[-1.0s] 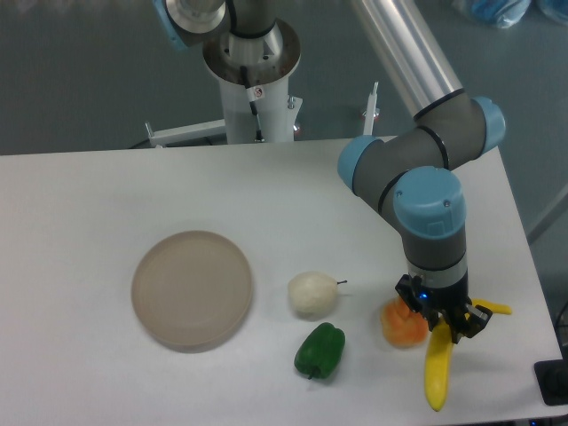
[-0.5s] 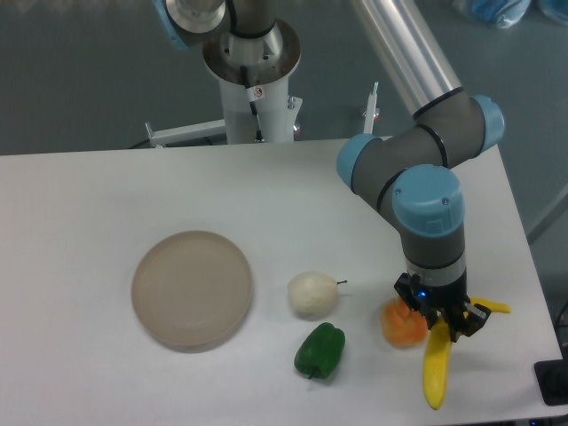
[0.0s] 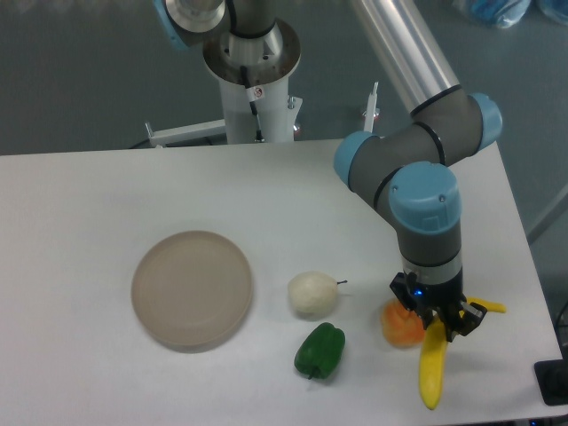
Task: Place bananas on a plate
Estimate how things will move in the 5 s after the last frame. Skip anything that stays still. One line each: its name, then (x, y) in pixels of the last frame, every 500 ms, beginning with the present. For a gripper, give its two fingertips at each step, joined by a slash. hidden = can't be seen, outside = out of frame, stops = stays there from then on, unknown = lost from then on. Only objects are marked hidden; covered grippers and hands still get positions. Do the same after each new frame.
yellow banana: (444, 340) (409, 324) (341, 285) (262, 274) (230, 275) (198, 277) (195, 278) (193, 278) stops
robot gripper: (428, 327)/(451, 340) (393, 312)/(417, 324) (323, 275)/(348, 285) (243, 270)/(269, 277) (213, 268)/(236, 277) (182, 267)/(203, 277) (180, 268)/(201, 278) (178, 269)/(198, 278) (176, 267)/(197, 277) (174, 267)/(199, 278) (166, 262)/(209, 280)

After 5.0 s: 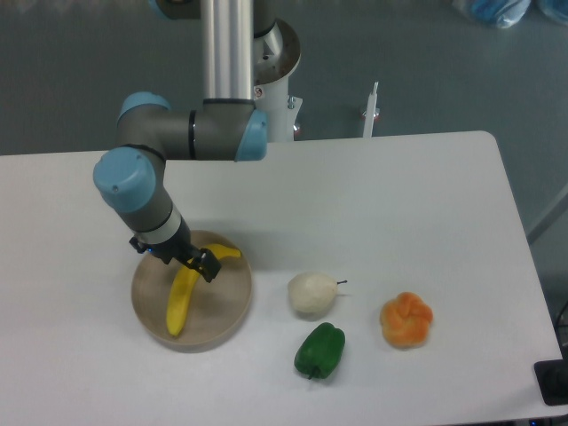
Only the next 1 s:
robot gripper: (166, 262)/(209, 280) (212, 269)/(264, 282) (288, 266)/(341, 281)

